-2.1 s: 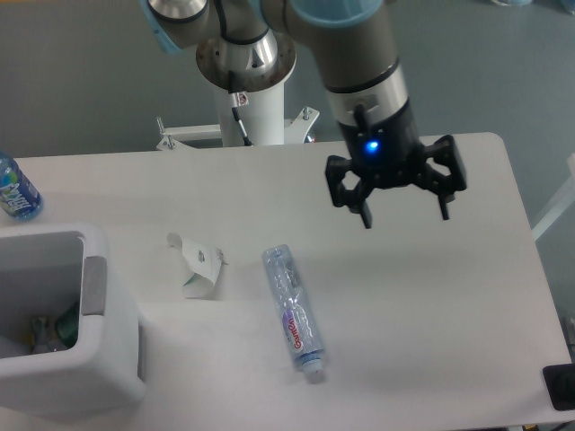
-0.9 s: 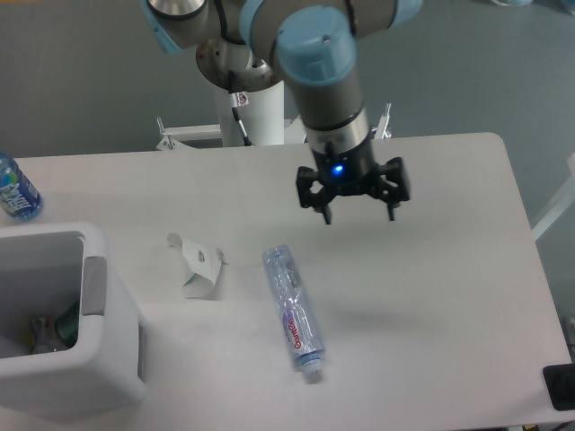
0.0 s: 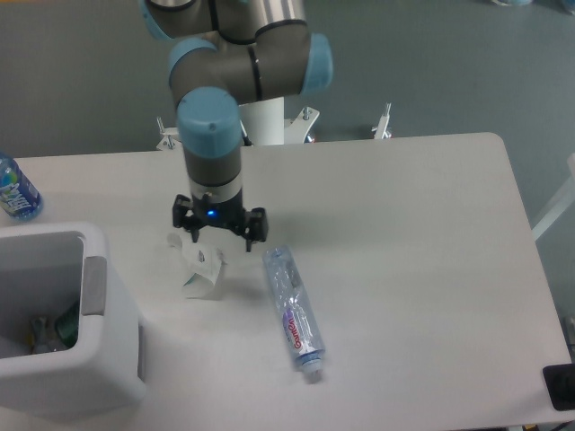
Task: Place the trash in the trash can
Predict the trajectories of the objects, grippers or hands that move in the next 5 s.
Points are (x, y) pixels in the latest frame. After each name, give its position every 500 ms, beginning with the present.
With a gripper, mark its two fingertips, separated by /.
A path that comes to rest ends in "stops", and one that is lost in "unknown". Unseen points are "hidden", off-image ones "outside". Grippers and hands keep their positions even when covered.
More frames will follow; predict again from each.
crumpled white wrapper: (199, 267) (199, 267) (199, 267) (202, 267) (209, 264) (217, 252) (225, 231) (189, 215) (109, 202) (18, 239) (31, 303)
gripper: (251, 244)/(201, 237) (223, 266)/(174, 258) (219, 268)/(171, 260) (230, 269)/(185, 263) (237, 266)/(219, 264) (241, 260)/(241, 260) (245, 252)/(245, 252) (267, 232)/(267, 232) (160, 221)/(160, 221) (41, 267)/(37, 266) (56, 293)/outside

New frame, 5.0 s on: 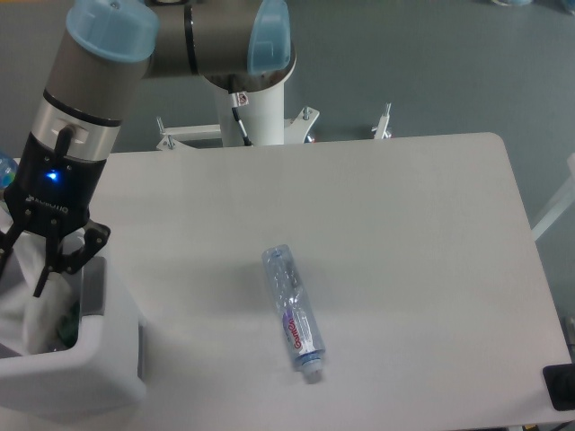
crumpled white wrapper: (31, 303) (50, 334) stops
gripper: (56, 293)/outside (72, 293)/outside (233, 307)/(160, 315) (317, 333)/(256, 346) (335, 366)/(281, 378) (341, 369)/(291, 382) (344, 373)/(295, 387) (342, 372)/(303, 384) (337, 372)/(307, 381) (335, 373)/(316, 379) (332, 374)/(320, 378)

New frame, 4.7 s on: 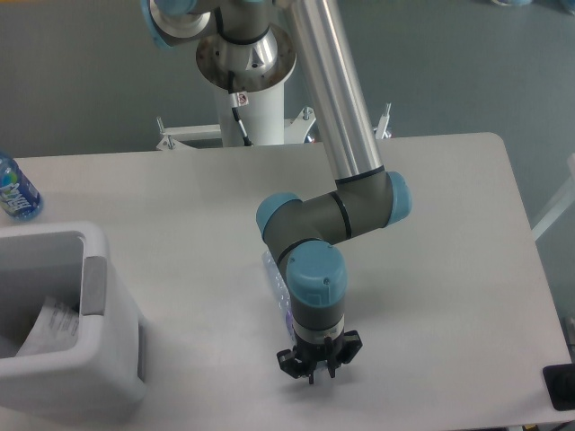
clear plastic bottle: (296, 312) (297, 312) (309, 311) (316, 314) (282, 322) (194, 296) (99, 276) (22, 280) (34, 300) (51, 320) (66, 335)
gripper: (334, 373)/(318, 378) (331, 374)/(322, 377) (339, 376)/(330, 378) (366, 378)/(355, 381) (348, 372)/(333, 378) (206, 345)/(186, 349) (148, 307)/(126, 309) (8, 326)/outside (12, 356)/outside (112, 330)/(14, 332) (357, 301)/(276, 324)

